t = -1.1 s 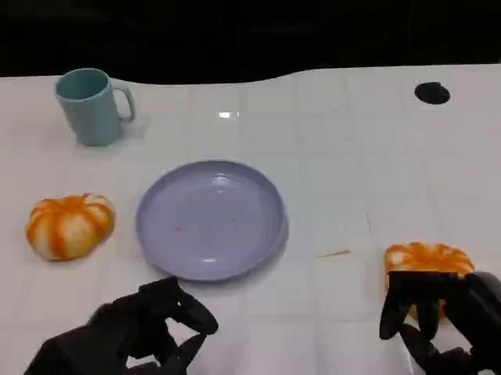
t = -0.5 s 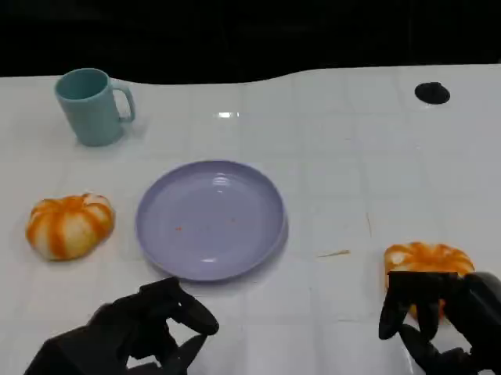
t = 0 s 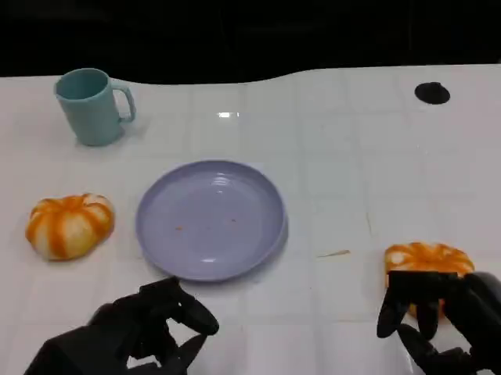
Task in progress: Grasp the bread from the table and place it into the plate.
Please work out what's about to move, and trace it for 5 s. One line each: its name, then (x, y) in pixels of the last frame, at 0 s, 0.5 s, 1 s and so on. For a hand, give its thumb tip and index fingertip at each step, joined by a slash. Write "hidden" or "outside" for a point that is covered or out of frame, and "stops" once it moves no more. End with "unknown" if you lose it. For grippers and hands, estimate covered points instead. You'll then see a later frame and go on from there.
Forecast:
orange striped ring bread: (429, 280) (429, 280) (429, 280) (429, 280) (429, 280) (426, 277) (420, 266) (413, 250) (386, 235) (353, 222) (320, 209)
left black robot hand: (204, 335)/(215, 329) (205, 335)/(216, 329) (205, 335)/(216, 329) (206, 334)/(217, 328) (208, 336)/(219, 330) (208, 337)/(219, 332) (209, 337)/(220, 332) (210, 336)/(222, 330) (212, 336)/(224, 330) (215, 336)/(227, 330) (217, 336)/(229, 330)
right black robot hand: (400, 327)/(381, 334) (412, 327)/(379, 294) (424, 327)/(377, 254) (441, 330)/(387, 237) (444, 327)/(400, 248) (432, 311)/(394, 246) (418, 291)/(388, 236) (402, 277)/(380, 233) (370, 262)/(355, 228) (334, 246)/(326, 221) (298, 230)/(297, 215)

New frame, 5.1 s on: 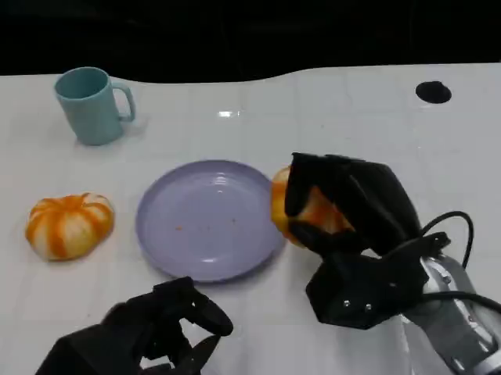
orange striped ring bread: (314, 206) (272, 207) (238, 202) (227, 191) (228, 192) (225, 201) stops
left black robot hand: (218, 336)/(229, 330) (221, 337)/(234, 331) (224, 338)/(237, 333) (226, 339)/(238, 334) (226, 340)/(239, 335) (227, 341)/(239, 335) (228, 341)/(240, 335) (228, 341)/(240, 334) (227, 341)/(238, 334) (221, 339)/(232, 333) (214, 338)/(225, 331)
right black robot hand: (291, 227)/(291, 213) (251, 224)/(248, 211) (222, 229)/(209, 203) (222, 240)/(196, 182) (229, 243)/(201, 169) (232, 246)/(199, 172) (249, 255)/(213, 186) (290, 270)/(256, 224) (348, 276)/(323, 274) (401, 295)/(378, 307) (419, 314)/(396, 323)

